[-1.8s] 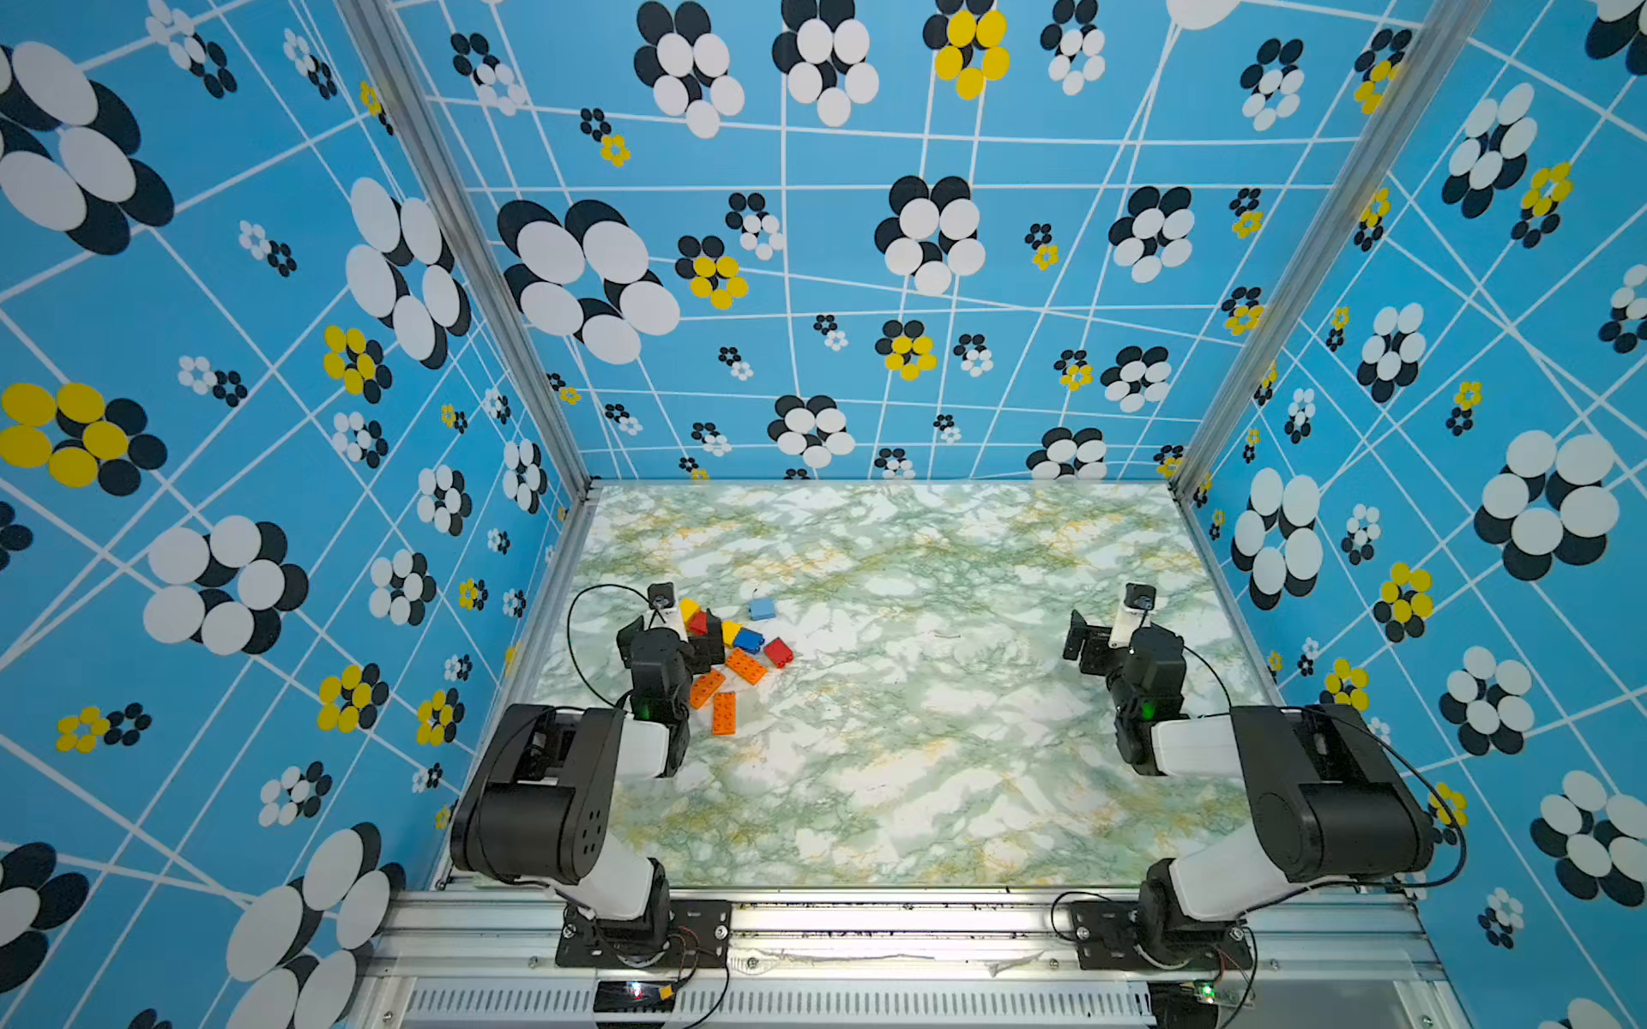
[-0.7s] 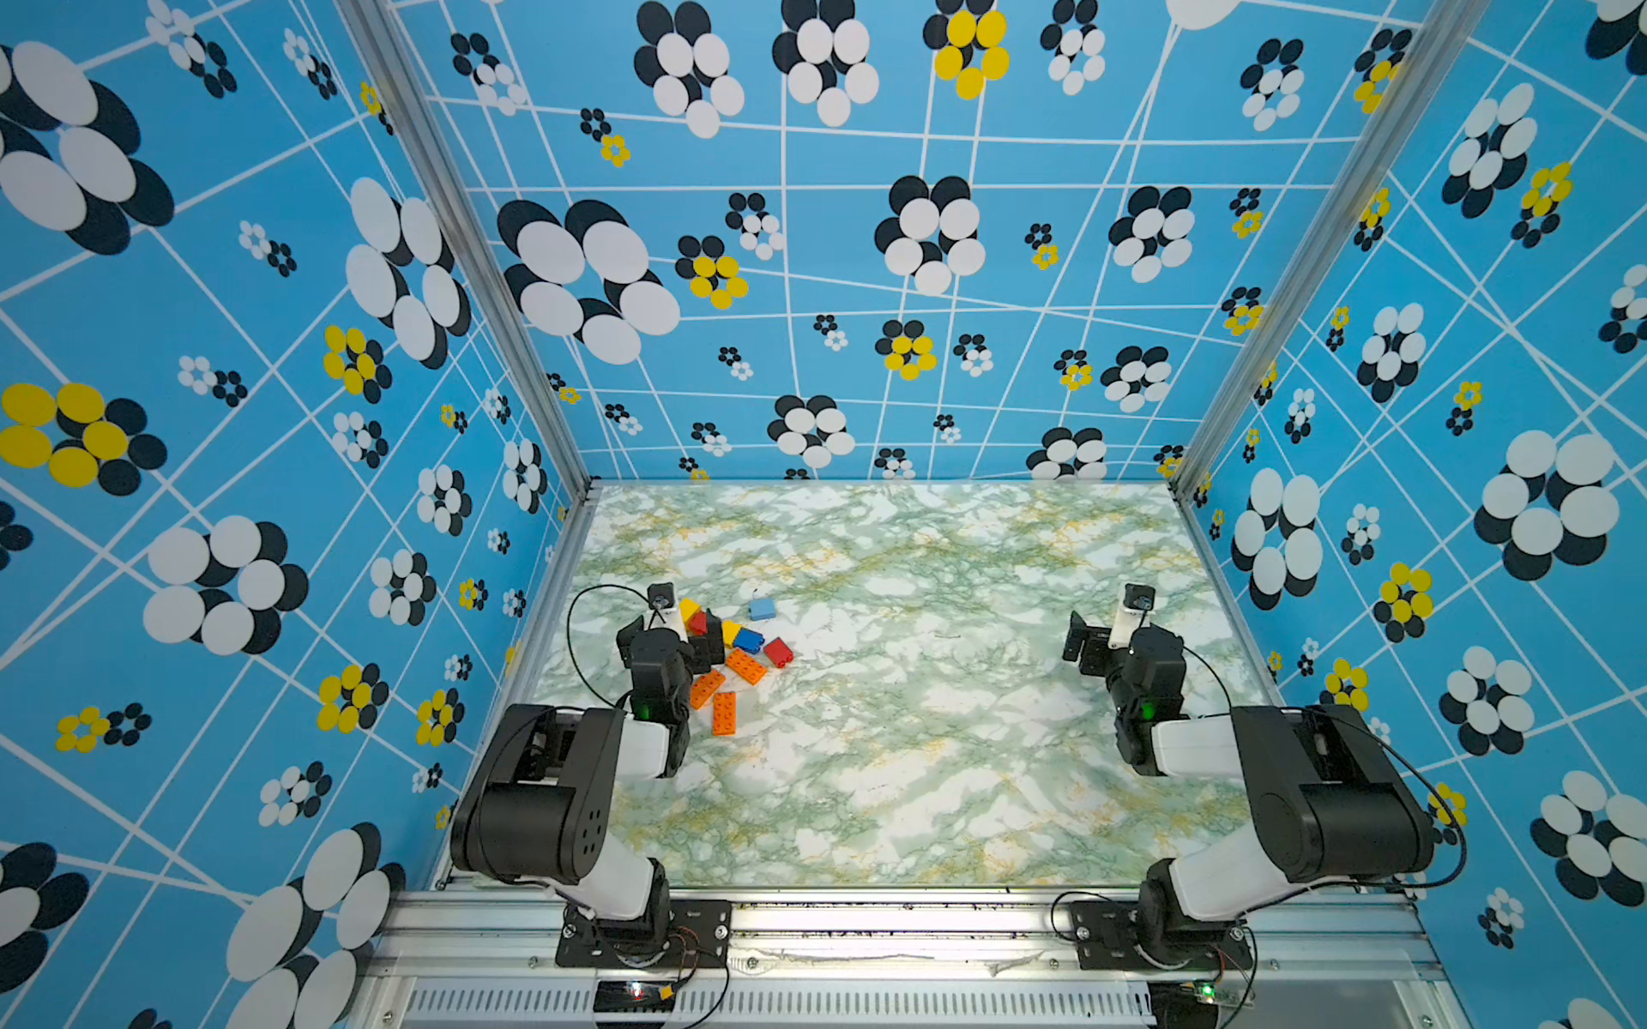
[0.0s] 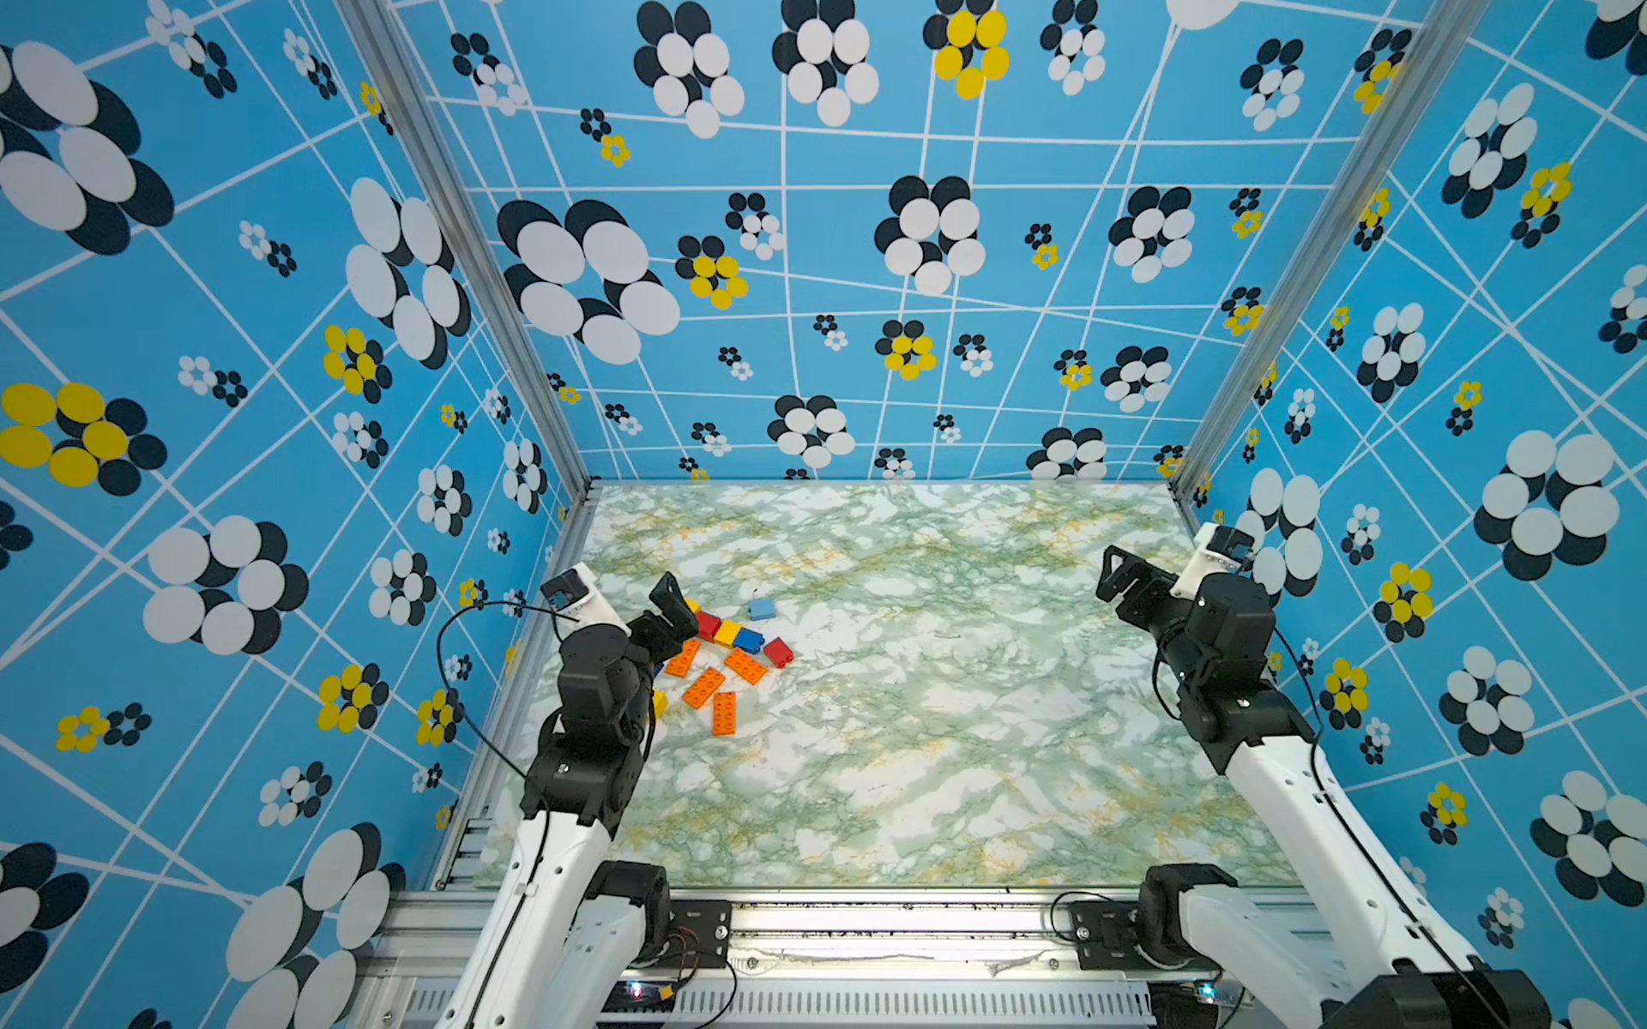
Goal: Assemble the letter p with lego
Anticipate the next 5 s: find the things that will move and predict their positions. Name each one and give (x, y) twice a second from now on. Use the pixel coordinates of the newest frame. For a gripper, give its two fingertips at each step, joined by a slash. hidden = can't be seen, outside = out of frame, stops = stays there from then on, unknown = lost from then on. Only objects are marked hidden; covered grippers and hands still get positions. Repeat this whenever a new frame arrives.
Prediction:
orange long lego brick: (723, 713) hidden hidden (725, 714) (765, 710) (893, 688) (931, 693) (932, 682) stops
robot's left gripper: (608, 610)/(671, 578) (694, 704)/(758, 682) (694, 727)/(747, 715) (708, 722)/(744, 713) (736, 719)/(757, 715) (893, 669)/(913, 676) (935, 679)/(943, 696) (933, 671)/(933, 689) (937, 647)/(941, 677) (810, 608)/(842, 631) (731, 635)/(767, 632)
robot's right gripper: (1110, 551)/(1168, 579) (1070, 614)/(1120, 646) (1048, 625)/(1098, 654) (1049, 625)/(1097, 653) (1057, 627)/(1107, 655) (1081, 626)/(1134, 655) (1094, 636)/(1147, 667) (1091, 641)/(1144, 673) (1089, 642)/(1141, 675) (1079, 637)/(1130, 670) (1072, 635)/(1121, 666)

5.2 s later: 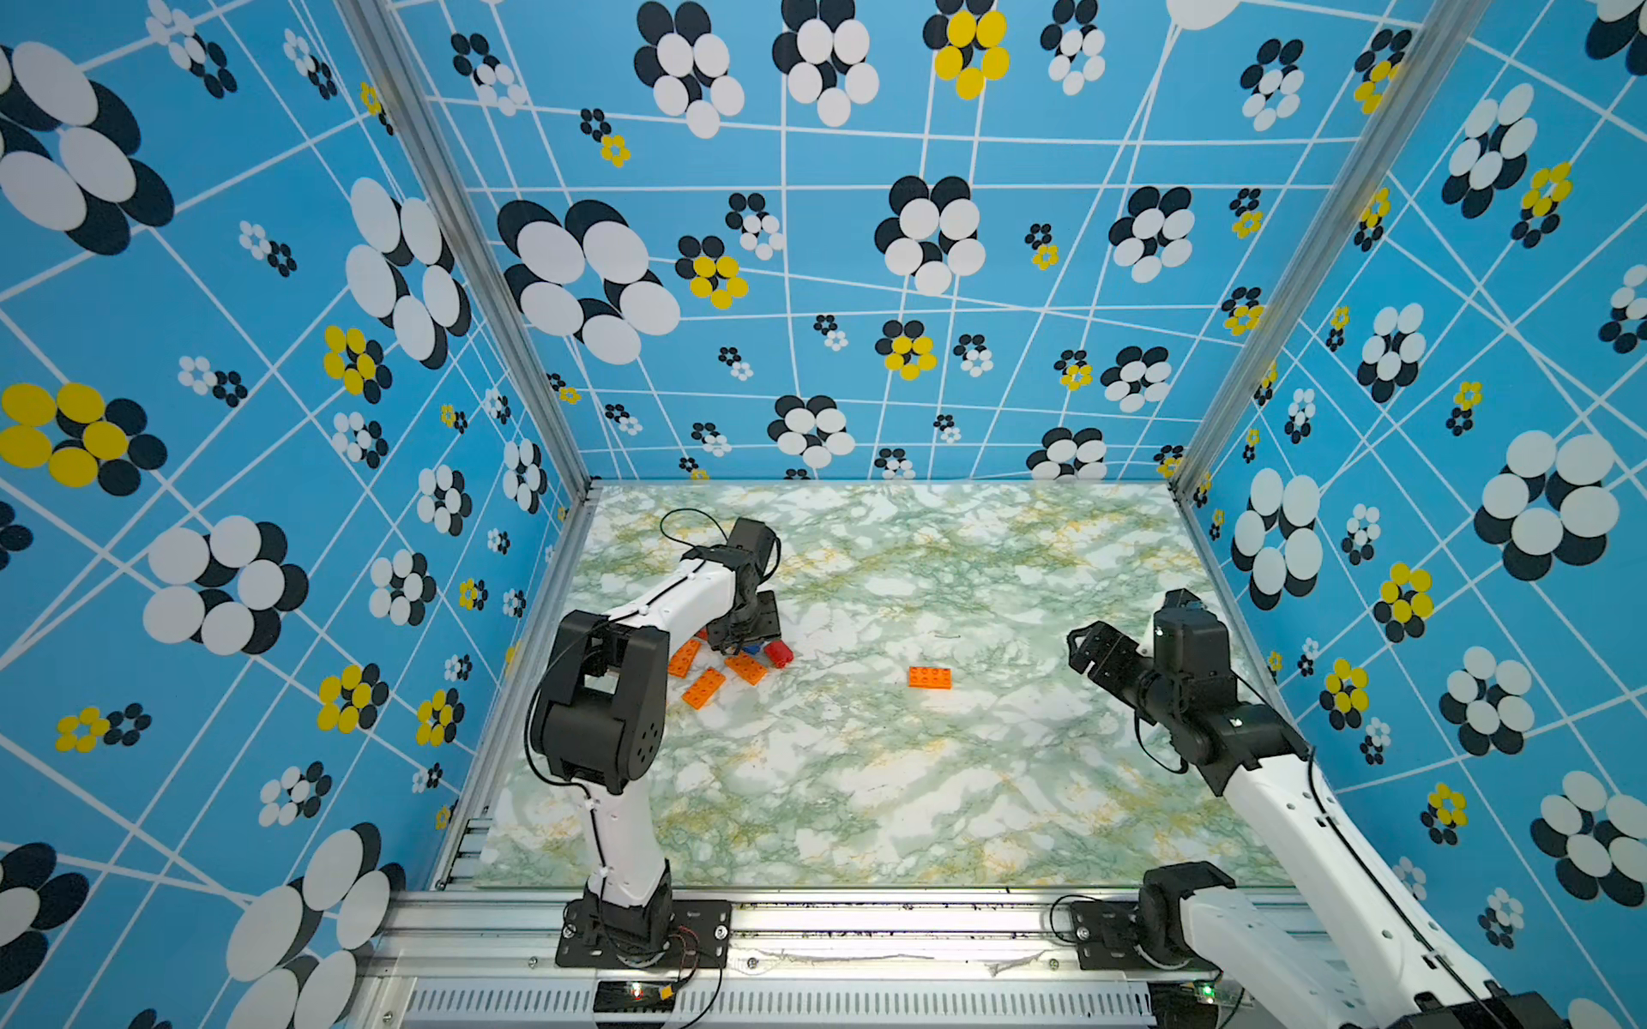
blue small lego brick: (749, 641) (749, 641) (757, 641) (779, 638) (855, 623) (895, 645) (907, 650) (911, 646) (918, 643) (947, 633) hidden
robot's left gripper: (732, 641)/(768, 634) (739, 641)/(774, 630) (745, 640)/(777, 629) (758, 634)/(776, 629) (840, 606)/(855, 594) (892, 647)/(903, 631) (900, 650)/(910, 634) (911, 655)/(921, 638) (912, 656)/(922, 639) (835, 630)/(864, 606) (846, 660)/(879, 647)
robot's right gripper: (1072, 636)/(1120, 667) (1071, 640)/(1120, 672) (1071, 642)/(1119, 674) (1068, 641)/(1115, 672) (966, 645)/(999, 655) (920, 652)/(945, 654) (912, 657)/(931, 659) (910, 656)/(922, 657) (913, 657)/(920, 658) (953, 644)/(963, 645) (947, 679)/(957, 678)

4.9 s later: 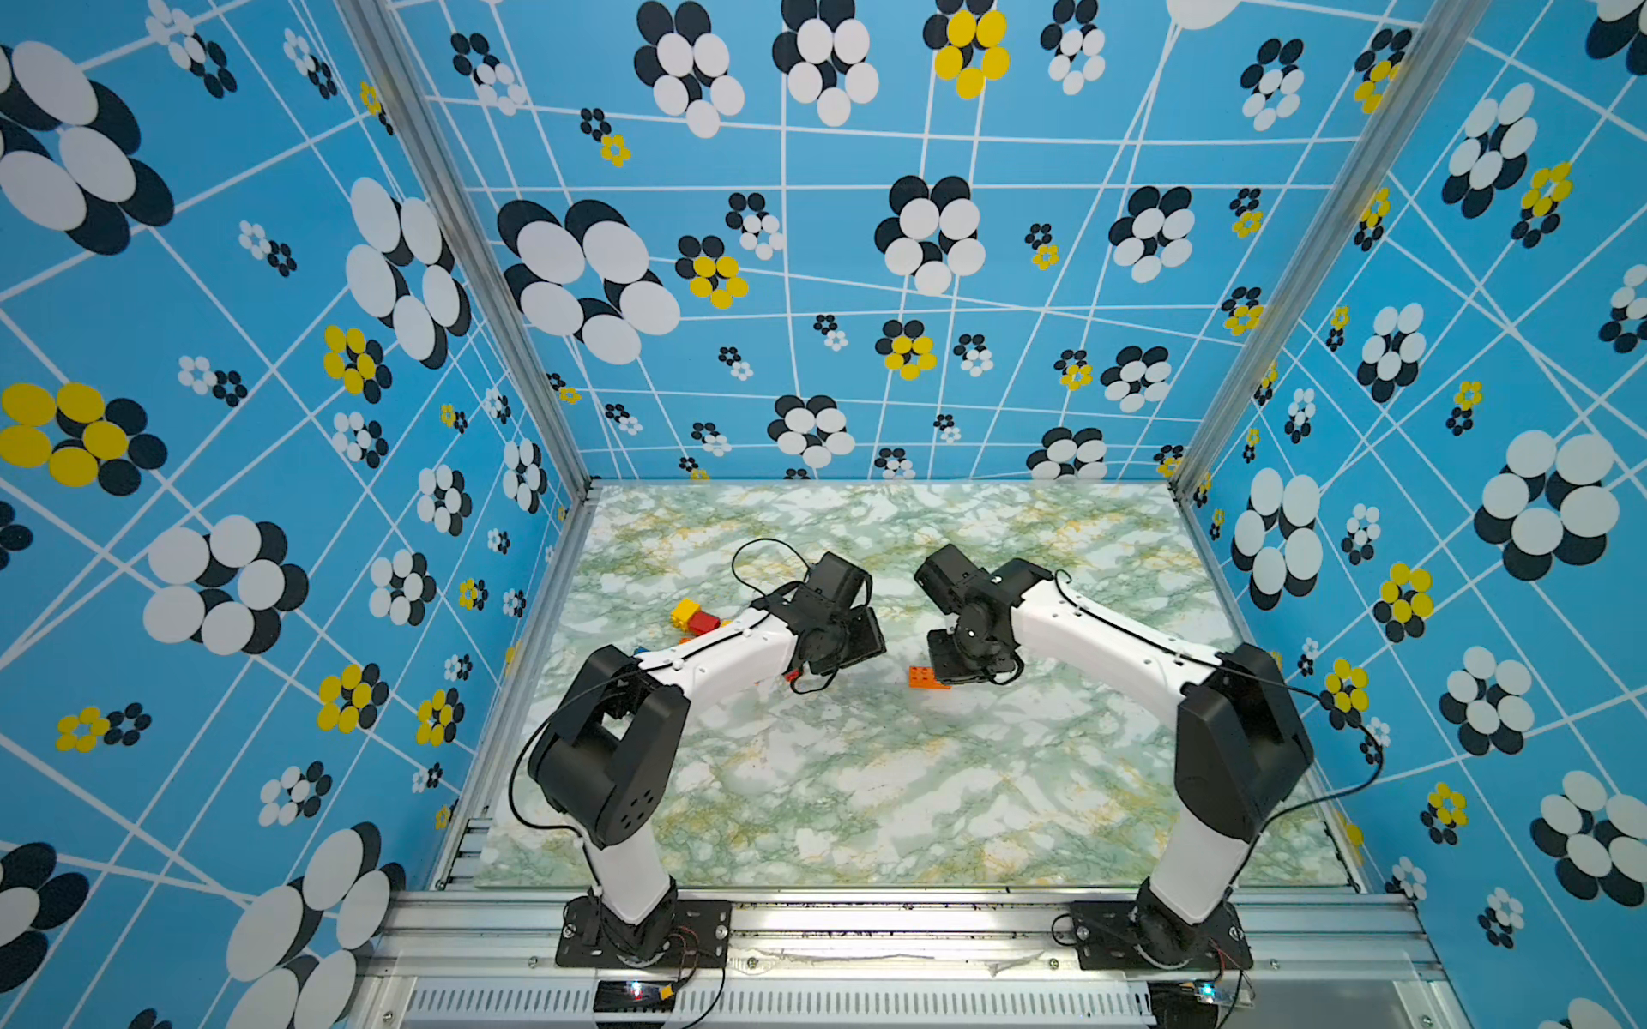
orange long lego brick: (929, 677) (929, 677) (929, 677) (929, 677) (929, 677) (929, 677) (929, 677) (933, 675) (934, 674) (947, 694) (953, 706)
blue small lego brick: hidden (944, 669) (944, 669) (946, 669) (950, 671) (947, 669) (947, 666) (949, 664) (951, 665) (964, 685) (971, 696)
robot's left gripper: (849, 653)/(882, 640) (823, 683)/(858, 670) (816, 684)/(852, 670) (805, 688)/(842, 674) (804, 689)/(841, 675) (800, 693)/(837, 679) (799, 693)/(837, 679) (797, 698)/(835, 684) (796, 697)/(833, 683) (793, 691)/(831, 677) (781, 692)/(820, 678)
robot's right gripper: (951, 675)/(961, 674) (942, 680)/(952, 679) (942, 673)/(952, 673) (942, 676)/(952, 676) (942, 676)/(952, 677) (943, 674)/(952, 675) (945, 674)/(955, 673) (945, 668)/(955, 666) (945, 669)/(955, 667) (965, 697)/(975, 696) (966, 705)/(978, 705)

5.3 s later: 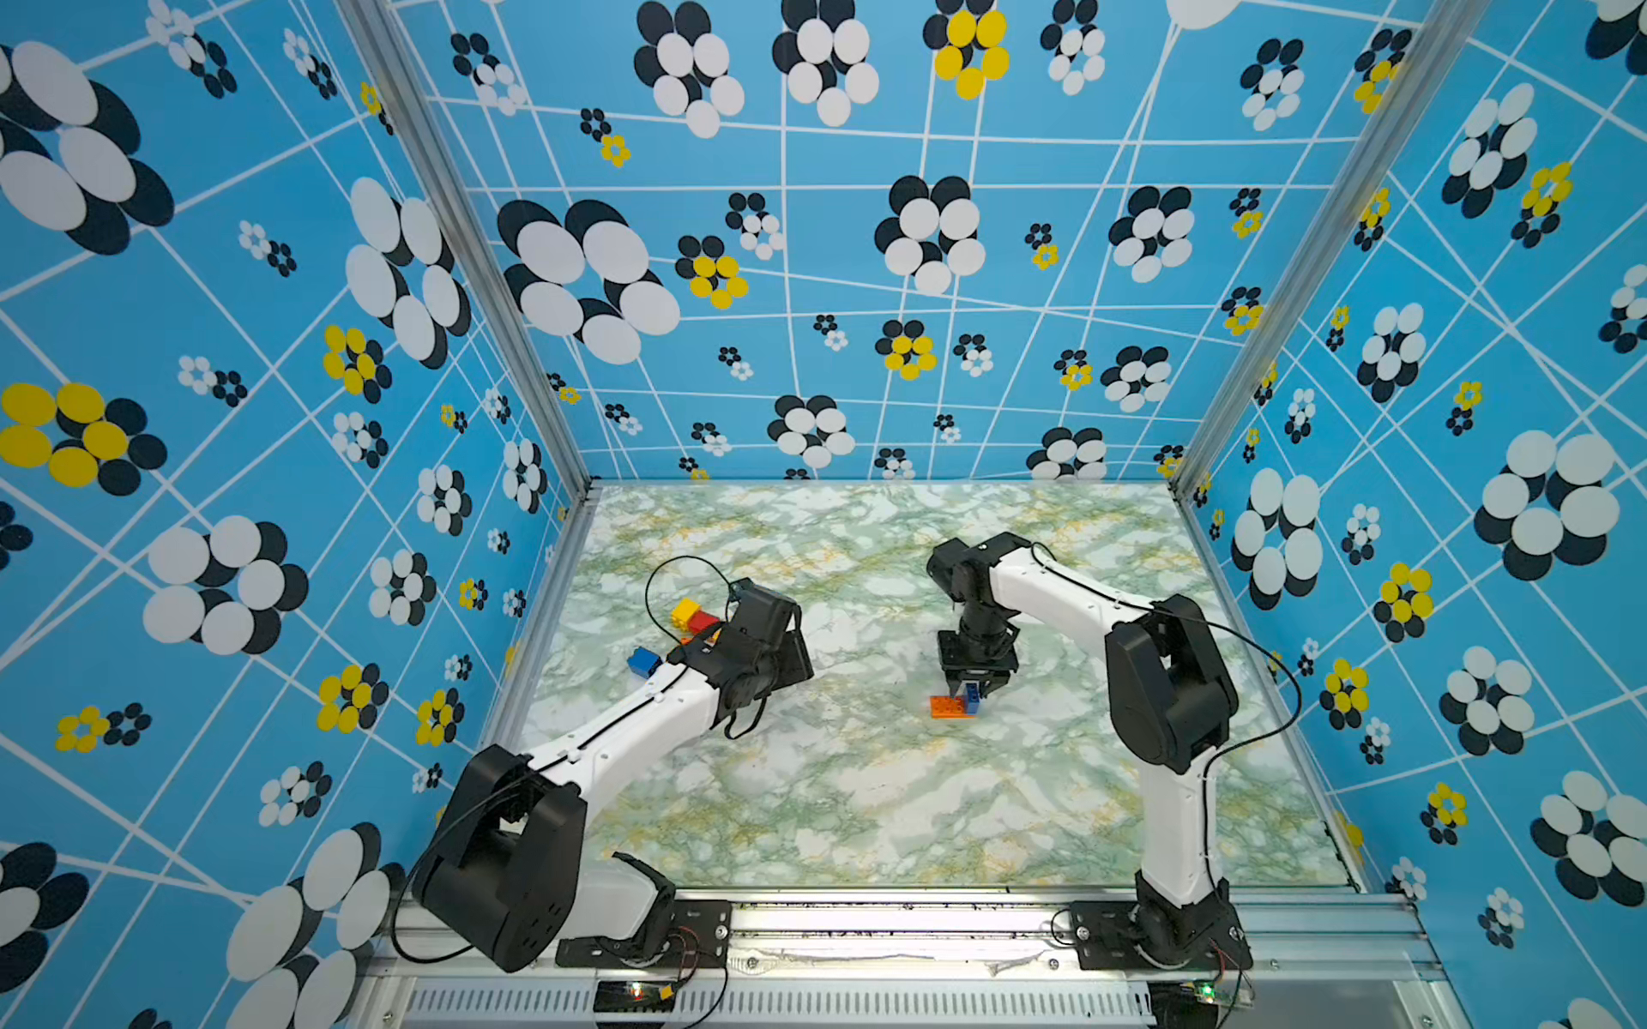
red small lego brick: hidden (793, 669) (793, 669) (800, 667) (836, 657) (873, 648) (884, 646) (887, 646) (897, 641) (929, 642) (940, 688)
robot's left gripper: (762, 667)/(803, 654) (768, 660)/(809, 652) (774, 667)/(808, 660) (783, 664)/(802, 659) (834, 639)/(848, 625) (876, 649)/(884, 632) (881, 645)/(888, 627) (885, 651)/(892, 634) (877, 662)/(891, 631) (791, 661)/(815, 631) (745, 690)/(775, 662)
robot's right gripper: (952, 694)/(980, 694) (958, 667)/(992, 667) (961, 649)/(994, 648) (955, 648)/(987, 648) (902, 650)/(925, 651) (893, 650)/(912, 651) (886, 651)/(902, 651) (884, 649)/(891, 648) (894, 648)/(903, 647) (933, 642)/(944, 642) (948, 696)/(959, 695)

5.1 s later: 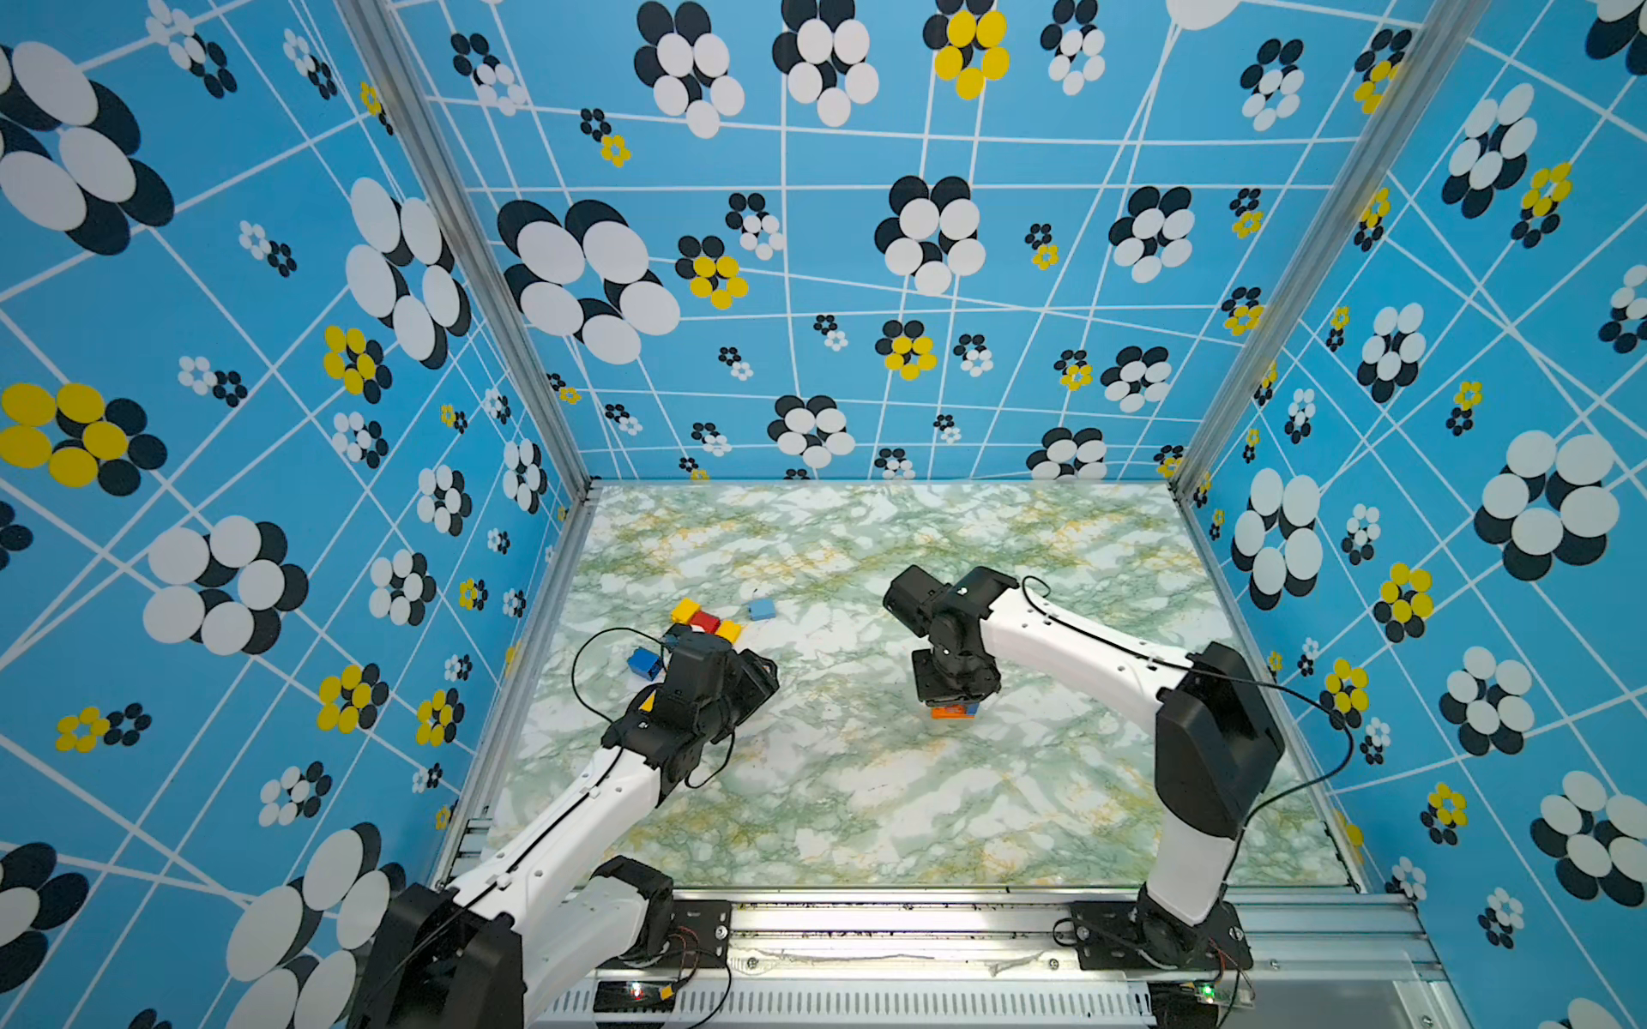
robot's left gripper: (743, 694)/(773, 666) (732, 699)/(765, 673) (721, 704)/(756, 678) (718, 708)/(757, 679) (716, 710)/(755, 681) (716, 712)/(755, 683) (714, 711)/(753, 682) (712, 711)/(751, 682) (704, 703)/(747, 676) (696, 675)/(744, 661) (677, 692)/(723, 694)
robot's right gripper: (944, 699)/(955, 698) (933, 690)/(944, 689) (934, 695)/(945, 694) (934, 693)/(944, 693) (933, 697)/(943, 697) (933, 699)/(943, 699) (934, 700)/(944, 701) (933, 698)/(946, 698) (926, 687)/(954, 687) (944, 648)/(974, 645) (978, 634)/(1022, 623)

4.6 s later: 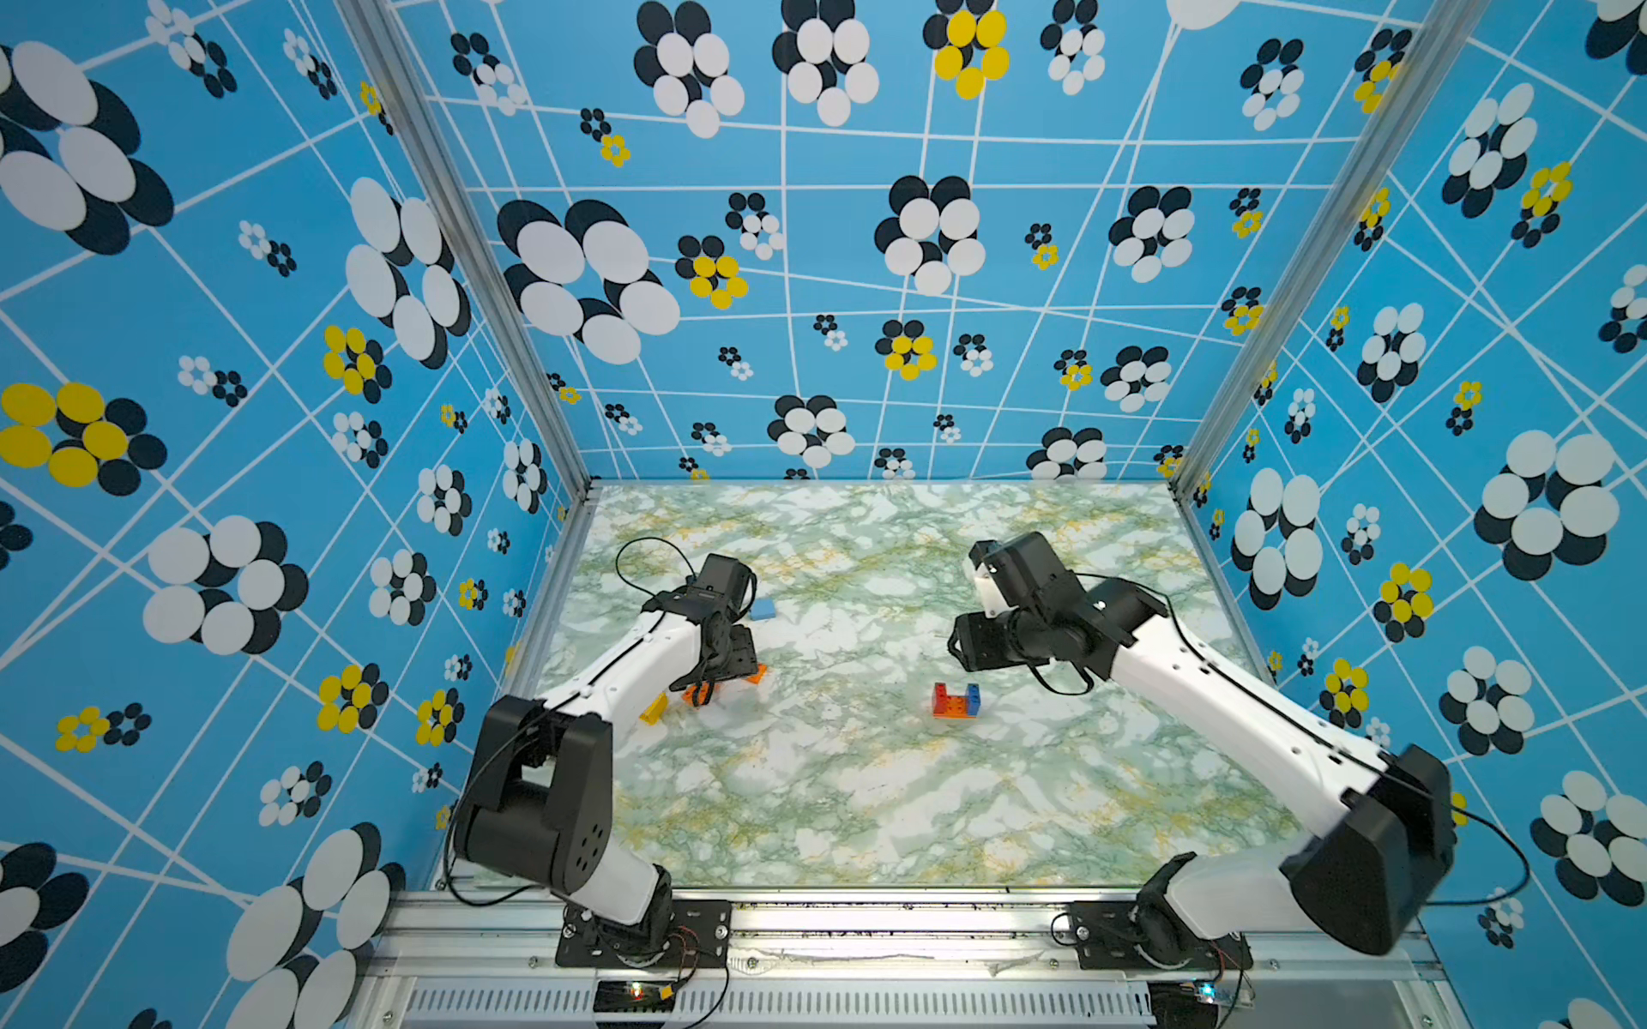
orange long lego brick: (703, 687) (703, 687) (705, 687) (716, 689) (733, 688) (826, 656) (947, 705) (965, 692) stops
robot's left gripper: (689, 674)/(738, 664) (677, 696)/(723, 698) (689, 686)/(718, 686) (708, 689)/(733, 686) (715, 690)/(736, 687) (827, 642)/(847, 648) (952, 686)/(961, 706) stops
robot's right gripper: (951, 646)/(983, 641) (980, 630)/(1024, 620) (978, 623)/(1023, 613) (979, 622)/(1025, 612) (991, 620)/(1039, 612) (1072, 612)/(1120, 631) (1093, 644)/(1136, 671) stops

